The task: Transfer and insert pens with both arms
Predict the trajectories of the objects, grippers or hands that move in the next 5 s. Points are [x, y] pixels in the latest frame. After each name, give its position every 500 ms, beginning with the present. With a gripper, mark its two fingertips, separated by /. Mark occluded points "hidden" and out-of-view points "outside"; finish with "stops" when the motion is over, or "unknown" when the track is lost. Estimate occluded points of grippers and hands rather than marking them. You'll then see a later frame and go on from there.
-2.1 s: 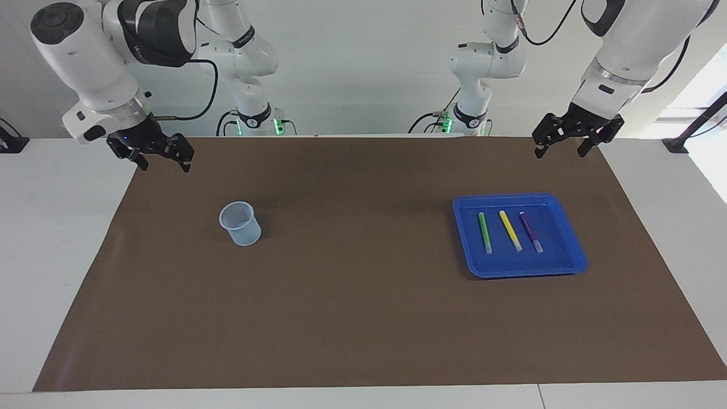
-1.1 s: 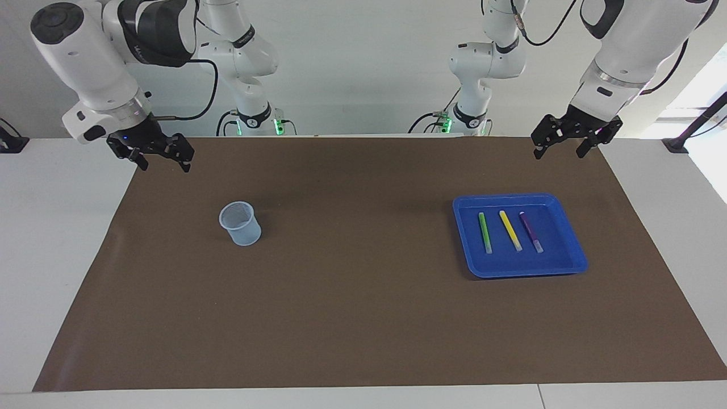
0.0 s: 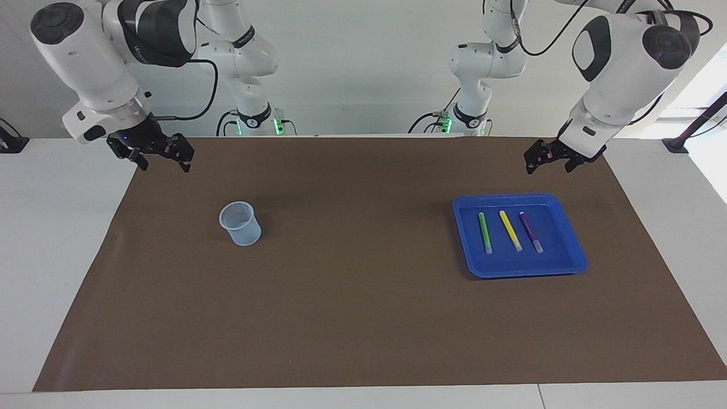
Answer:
purple pen: [530, 232] [530, 232] [530, 232] [530, 232] [531, 232] [533, 232] [533, 232] [533, 221] [518, 206] [478, 190] [429, 176]
robot's left gripper: [537, 184]/[570, 182] [537, 212]/[568, 211] [529, 229]/[558, 228] [525, 236]/[549, 236] [526, 237]/[544, 237] [531, 237]/[537, 237] [532, 237]/[537, 237] [538, 229]/[543, 229] [518, 210]/[523, 208] [465, 194]/[468, 190] [432, 184]/[434, 179]

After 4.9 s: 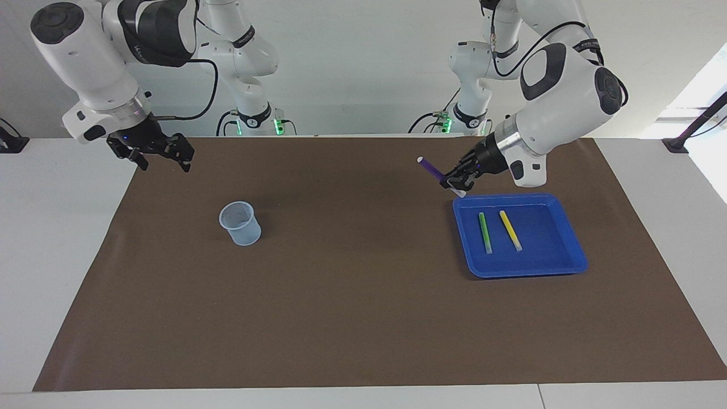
purple pen: [441, 177] [403, 171] [376, 162] [358, 157] [348, 162] [346, 161] [346, 160] [347, 160] [348, 160] [348, 161] [317, 170]
robot's left gripper: [441, 185]/[443, 180] [405, 180]/[406, 175] [373, 167]/[373, 161] [348, 164]/[347, 158] [349, 169]/[347, 163] [348, 166]/[346, 160] [348, 165]/[346, 159] [349, 166]/[347, 160] [348, 166]/[346, 160] [349, 167]/[347, 161] [347, 169]/[342, 153]
robot's right gripper: [145, 166]/[185, 168] [145, 166]/[185, 168] [153, 161]/[192, 162] [235, 146]/[269, 134] [292, 147]/[323, 136] [313, 155]/[338, 148] [321, 158]/[342, 153] [325, 154]/[343, 149] [324, 155]/[342, 151] [330, 158]/[335, 156] [326, 160]/[331, 159]

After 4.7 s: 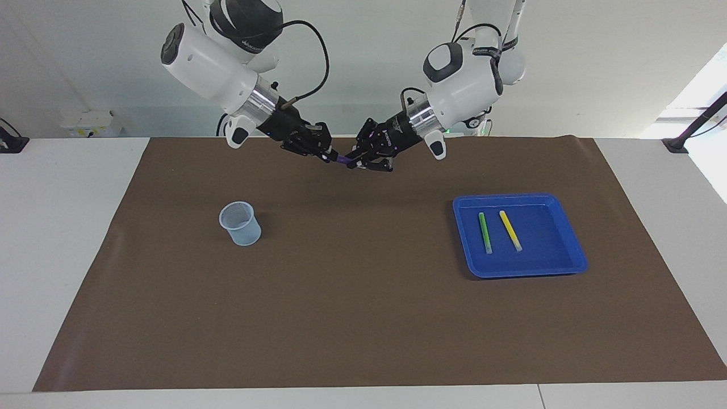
purple pen: [348, 161] [302, 174] [257, 187] [231, 200] [233, 213] [234, 213] [236, 219] stops
robot's left gripper: [349, 167]/[347, 161] [353, 172]/[343, 148] [405, 187]/[394, 155] [446, 180]/[448, 152] [500, 183]/[514, 164] [522, 192]/[548, 182] [530, 219]/[561, 215] [517, 234]/[545, 231] [509, 233]/[533, 231] [504, 233]/[523, 231] [511, 233]/[516, 233]
robot's right gripper: [330, 158]/[335, 157] [314, 160]/[320, 159] [232, 171]/[239, 167] [225, 204]/[231, 200] [226, 214]/[232, 210] [220, 211]/[237, 202] [240, 200]/[270, 183] [310, 185]/[335, 177] [346, 174]/[370, 169] [358, 171]/[382, 166] [362, 172]/[387, 167]

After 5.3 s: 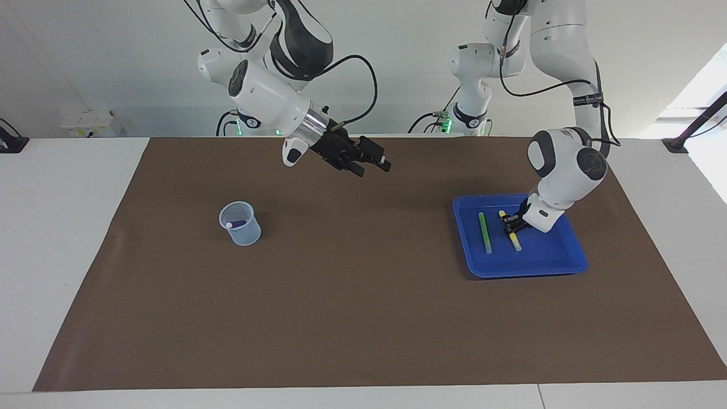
yellow pen: [510, 231] [503, 218] [441, 200] [423, 190] [411, 181] [407, 177] [407, 177] [407, 177] [404, 176] [304, 174] [256, 187]
robot's left gripper: [509, 233]/[514, 233] [504, 223]/[507, 220] [446, 206]/[447, 201] [419, 194]/[419, 188] [409, 185]/[409, 179] [406, 182]/[406, 176] [406, 183]/[407, 177] [407, 183]/[407, 177] [406, 185]/[406, 175] [416, 198]/[415, 166] [447, 209]/[450, 183]
robot's right gripper: [363, 172]/[387, 167] [364, 172]/[387, 168] [383, 170]/[405, 167] [381, 173]/[401, 171] [385, 174]/[400, 173] [386, 174]/[401, 172] [390, 171]/[402, 170] [393, 172]/[397, 172] [385, 173]/[390, 172] [290, 170]/[296, 168] [224, 189]/[231, 185]

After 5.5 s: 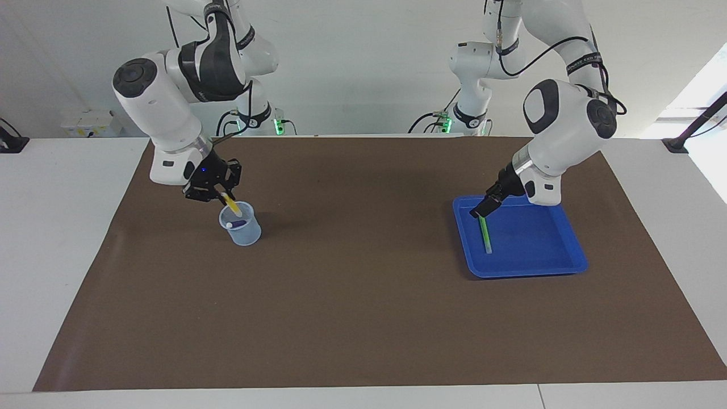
yellow pen: [229, 202] [238, 216] [237, 225] stops
green pen: [485, 233] [485, 233] [485, 233] [486, 233] [488, 234] [489, 222] [479, 200] [434, 175] [389, 173] [385, 173] [383, 173]
robot's left gripper: [476, 216]/[494, 200] [481, 231]/[508, 228] [477, 234]/[504, 237] [480, 237]/[496, 239] [486, 239]/[491, 239] [492, 232]/[497, 233] [483, 207]/[487, 205] [436, 182]/[438, 177] [386, 180]/[386, 175] stops
robot's right gripper: [226, 204]/[232, 200] [222, 206]/[239, 196] [239, 193]/[270, 173] [299, 175]/[327, 162] [319, 172]/[345, 162] [324, 172]/[347, 162] [331, 171]/[354, 163] [338, 172]/[360, 165] [351, 164]/[373, 157] [355, 164]/[377, 156] [359, 164]/[375, 159]

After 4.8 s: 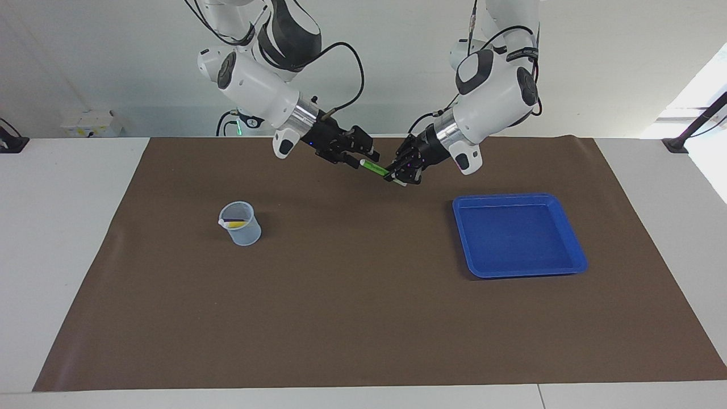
green pen: [383, 173] [383, 173] [373, 174] [342, 175] [259, 181] [230, 200] [234, 209] [244, 226] stops
robot's left gripper: [387, 180]/[387, 175] [387, 180]/[387, 175] [386, 180]/[386, 175] [393, 187]/[391, 164] [403, 191]/[399, 163] [405, 192]/[401, 164] [436, 196]/[435, 170] [466, 187]/[484, 172] [502, 168]/[536, 164] [529, 139]/[570, 141] [529, 142]/[570, 144]
robot's right gripper: [358, 164]/[376, 157] [361, 166]/[373, 162] [366, 164]/[371, 162] [341, 167]/[346, 165] [234, 177]/[241, 173] [220, 194]/[227, 190] [222, 196]/[230, 191] [201, 187]/[234, 168] [191, 159]/[230, 147] [156, 154]/[198, 147] [156, 149]/[198, 143]

